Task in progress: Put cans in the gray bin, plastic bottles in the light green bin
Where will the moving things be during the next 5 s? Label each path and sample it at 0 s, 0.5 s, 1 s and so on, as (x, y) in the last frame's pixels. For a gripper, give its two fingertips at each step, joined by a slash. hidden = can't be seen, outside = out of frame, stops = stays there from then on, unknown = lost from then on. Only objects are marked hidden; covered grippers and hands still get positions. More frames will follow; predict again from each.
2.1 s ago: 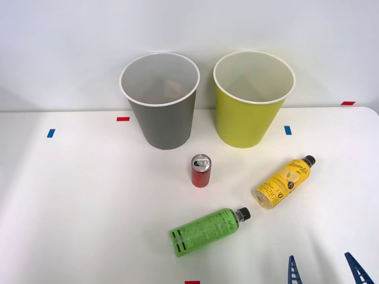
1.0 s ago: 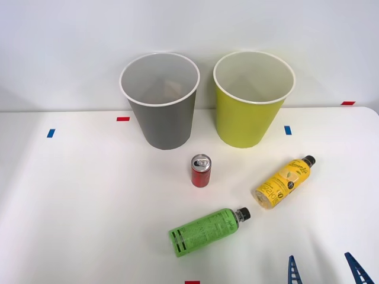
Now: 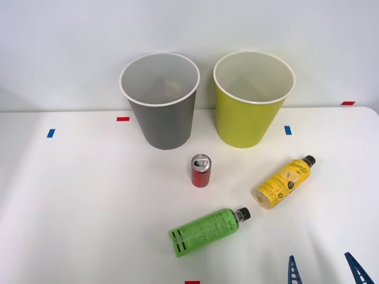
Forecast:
robot's right gripper: (294, 259)/(346, 256) (294, 259)/(346, 256) (294, 259)/(346, 256) (292, 259)/(342, 255) (298, 232)/(347, 230) (301, 207)/(346, 211) (301, 177)/(337, 198) (300, 167)/(327, 199) (286, 158)/(311, 187) (283, 160)/(309, 189) (283, 159)/(308, 188)

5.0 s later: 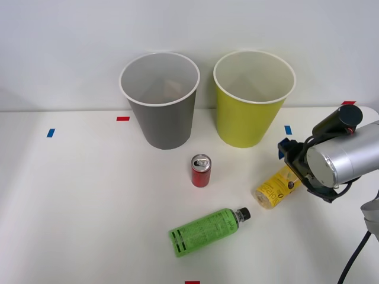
yellow plastic bottle: (284, 182) (284, 182) (284, 182) (284, 182) (286, 185) (289, 187) (301, 190) (324, 189) (319, 155) (312, 118) (311, 70)
robot's right gripper: (283, 159)/(308, 188) (282, 158)/(307, 186) (284, 165)/(311, 192) (283, 167)/(310, 193) (285, 170)/(307, 190) (295, 179)/(299, 183) (300, 177)/(305, 180) (320, 171)/(327, 173) (316, 138)/(323, 140) (308, 98)/(315, 99) (308, 46)/(315, 48)

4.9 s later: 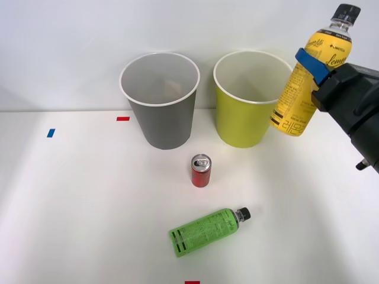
yellow plastic bottle: (312, 76) (303, 36) (286, 22) (276, 19) (259, 61) (250, 95) (250, 100) stops
robot's right gripper: (308, 53)/(315, 55) (302, 13)/(308, 15) outside outside (258, 0)/(289, 2) (262, 33)/(302, 33) (292, 109)/(337, 104) (315, 166)/(362, 165) (326, 197)/(373, 207) (326, 209)/(370, 221) (322, 210)/(368, 220)

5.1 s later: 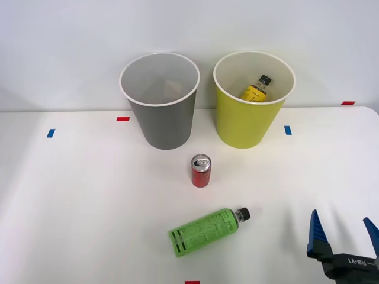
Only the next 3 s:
robot's right gripper: (318, 213)/(364, 221) (308, 235)/(360, 236) (284, 245)/(333, 239) (290, 254)/(340, 250) stops

